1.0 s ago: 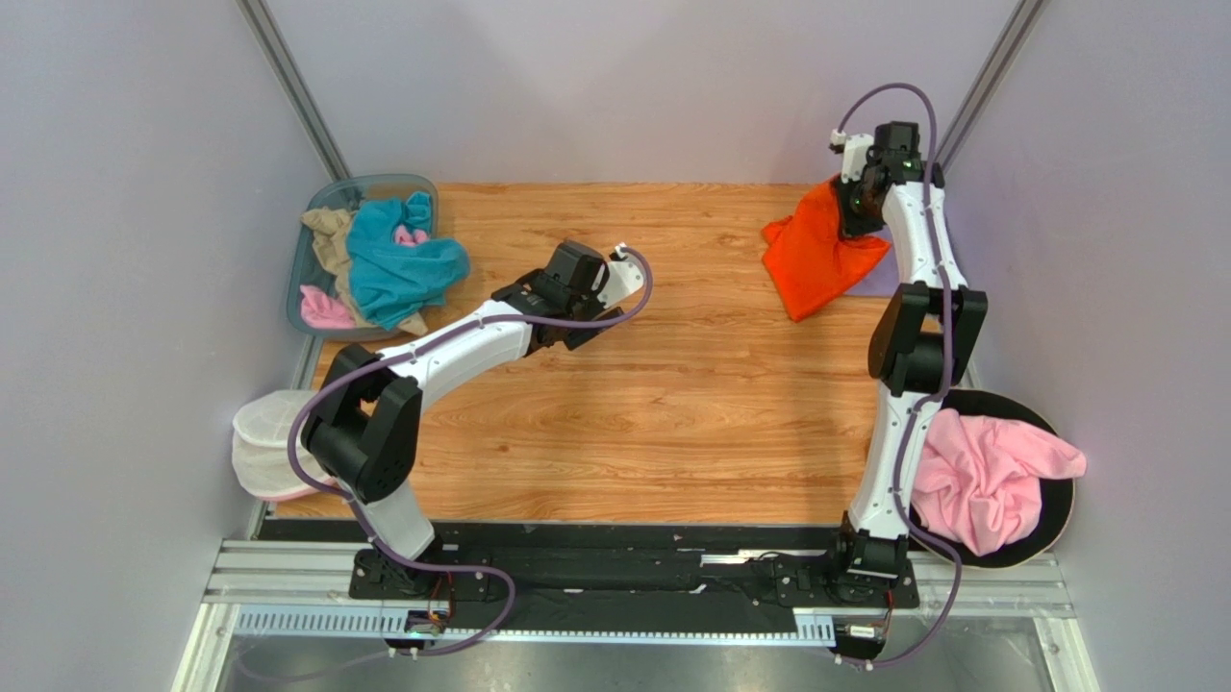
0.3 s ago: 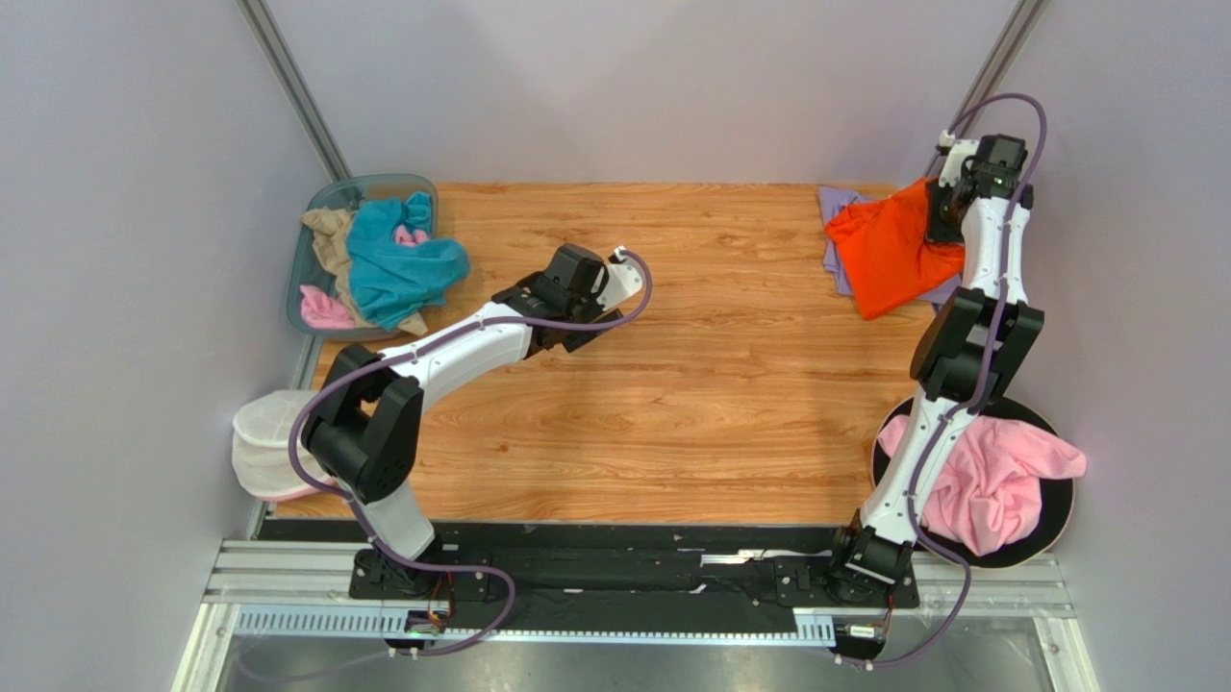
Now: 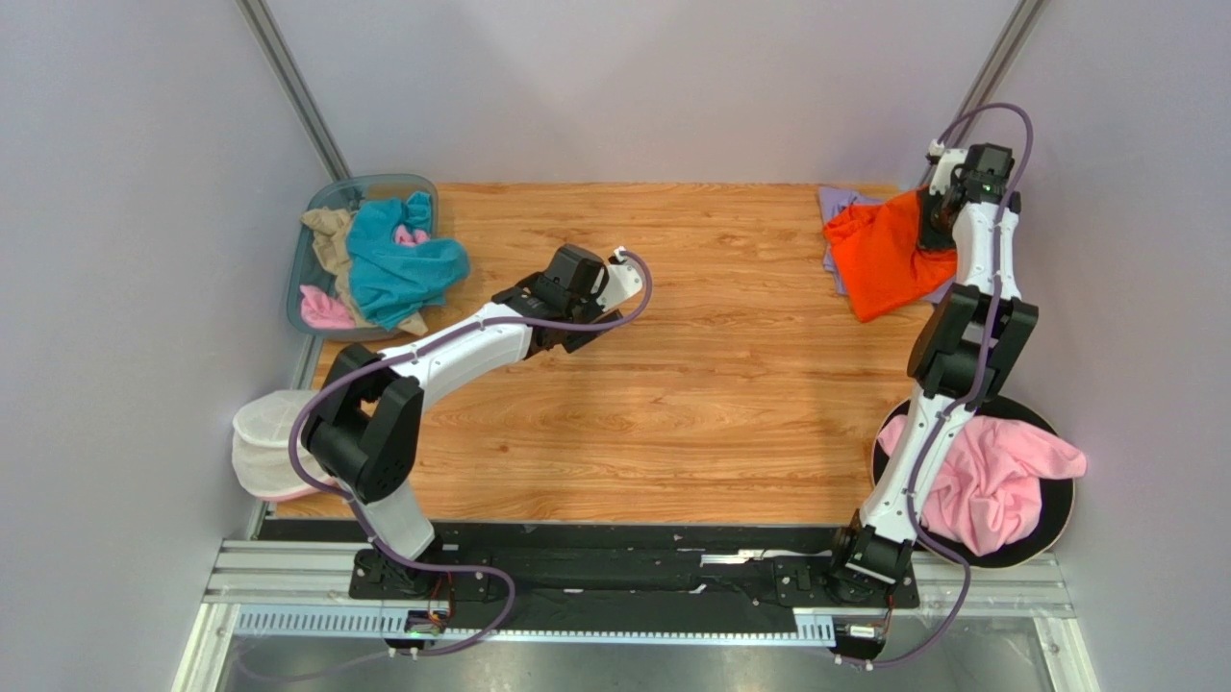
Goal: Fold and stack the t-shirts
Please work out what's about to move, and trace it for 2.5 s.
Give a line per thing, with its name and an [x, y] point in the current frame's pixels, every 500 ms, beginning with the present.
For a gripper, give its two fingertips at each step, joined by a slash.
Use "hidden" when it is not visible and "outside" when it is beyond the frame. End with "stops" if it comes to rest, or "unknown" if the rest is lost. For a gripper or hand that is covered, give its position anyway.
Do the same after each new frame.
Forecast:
robot's left gripper: [553, 288]/[578, 327] [552, 290]/[576, 329] [541, 276]/[568, 315] [491, 249]/[536, 284] [457, 275]/[507, 302] [447, 272]/[502, 296]
robot's right gripper: [925, 247]/[926, 247] [897, 270]/[947, 269] [918, 233]/[978, 229] [873, 285]/[936, 279] [813, 315]/[871, 308] [813, 316]/[871, 308]

